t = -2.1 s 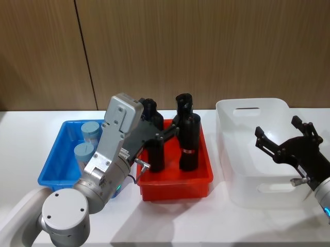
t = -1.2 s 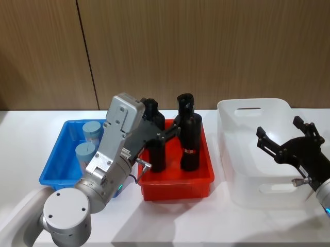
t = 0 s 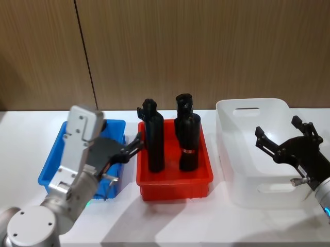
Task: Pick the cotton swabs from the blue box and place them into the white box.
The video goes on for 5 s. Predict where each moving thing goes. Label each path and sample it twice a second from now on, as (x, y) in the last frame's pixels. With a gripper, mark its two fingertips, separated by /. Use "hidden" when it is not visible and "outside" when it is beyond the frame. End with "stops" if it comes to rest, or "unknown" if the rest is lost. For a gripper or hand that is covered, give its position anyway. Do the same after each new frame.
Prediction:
robot's left gripper: (102, 123)/(136, 134) (77, 143)/(110, 150) (57, 157)/(90, 161) (42, 159)/(75, 161) (53, 153)/(84, 156) (67, 151)/(95, 155) (66, 149)/(94, 153) (62, 149)/(90, 152) (67, 151)/(94, 154) (78, 150)/(103, 153) (80, 149)/(106, 153)

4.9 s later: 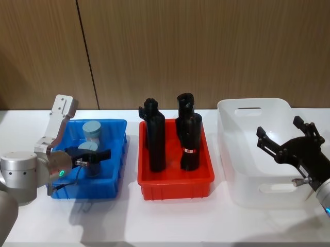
blue-lidded cotton swab jar: (90, 159) (92, 159) (91, 153) (95, 146) (103, 140) (111, 134) (125, 132) (145, 132) (162, 130) (174, 130) (185, 130)
robot's left gripper: (80, 149)/(106, 153) (85, 150)/(102, 153) (83, 146)/(101, 150) (84, 128)/(102, 133) (94, 113)/(113, 121) (103, 116)/(122, 124) (117, 120)/(136, 130) (140, 118)/(157, 130) (161, 114)/(174, 127) (175, 114)/(184, 129) (186, 113)/(193, 129)

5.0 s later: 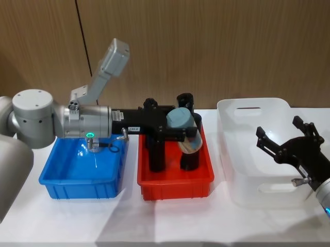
blue-lidded cotton swab jar: (185, 130) (190, 131) stops
robot's left gripper: (186, 113)/(193, 129) (193, 114)/(199, 131) stops
robot's right gripper: (259, 131)/(294, 121) (259, 131)/(294, 121) (258, 131)/(292, 120) (249, 137)/(281, 122) (238, 146)/(265, 126) (226, 148)/(250, 127) (216, 147)/(238, 127) (208, 154)/(228, 133) (202, 155)/(223, 135) (196, 153)/(217, 133) (190, 149)/(212, 130)

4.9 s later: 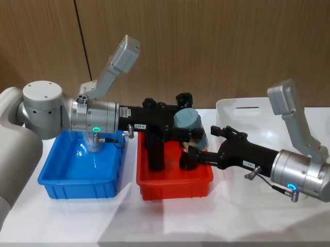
blue-lidded cotton swab jar: (191, 131) (191, 131) (191, 131) (191, 130) (190, 129) (190, 128) (190, 126) (198, 125) (210, 124) (225, 118) (247, 112)
robot's right gripper: (191, 151)/(213, 131) (185, 146)/(207, 127) (180, 148)/(202, 129) (180, 149)/(200, 131) (182, 144)/(197, 131) (181, 143)/(196, 129) (181, 143)/(196, 129) (190, 141)/(204, 128) (200, 142)/(215, 130) (215, 134)/(230, 123) (237, 126)/(253, 117)

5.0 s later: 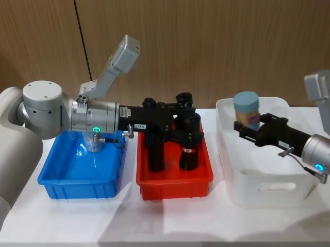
blue-lidded cotton swab jar: (247, 112) (268, 121) (271, 155) (272, 162) (274, 162) (275, 162) (274, 163) (273, 163) stops
robot's left gripper: (193, 111)/(201, 135) (193, 111)/(201, 135) (193, 111)/(201, 135) (193, 111)/(201, 135) (193, 111)/(201, 136) (190, 112)/(203, 136) (186, 111)/(203, 135) (179, 109)/(200, 133) (171, 106)/(195, 129) (161, 104)/(188, 125) (148, 102)/(179, 120)
robot's right gripper: (237, 126)/(253, 117) (260, 137)/(277, 127) (269, 150)/(290, 137) (266, 156)/(290, 138) (263, 155)/(287, 137) (254, 146)/(282, 130) (257, 134)/(290, 122) (259, 131)/(294, 121) stops

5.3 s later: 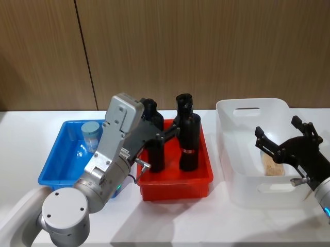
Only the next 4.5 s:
robot's left gripper: (142, 101)/(174, 118) (141, 101)/(174, 118) (141, 102)/(173, 119) (131, 107)/(164, 122) (116, 122)/(149, 135) (108, 135)/(138, 147) (110, 138)/(138, 150) (127, 138)/(153, 152) (134, 137)/(158, 151) (131, 134)/(155, 147)

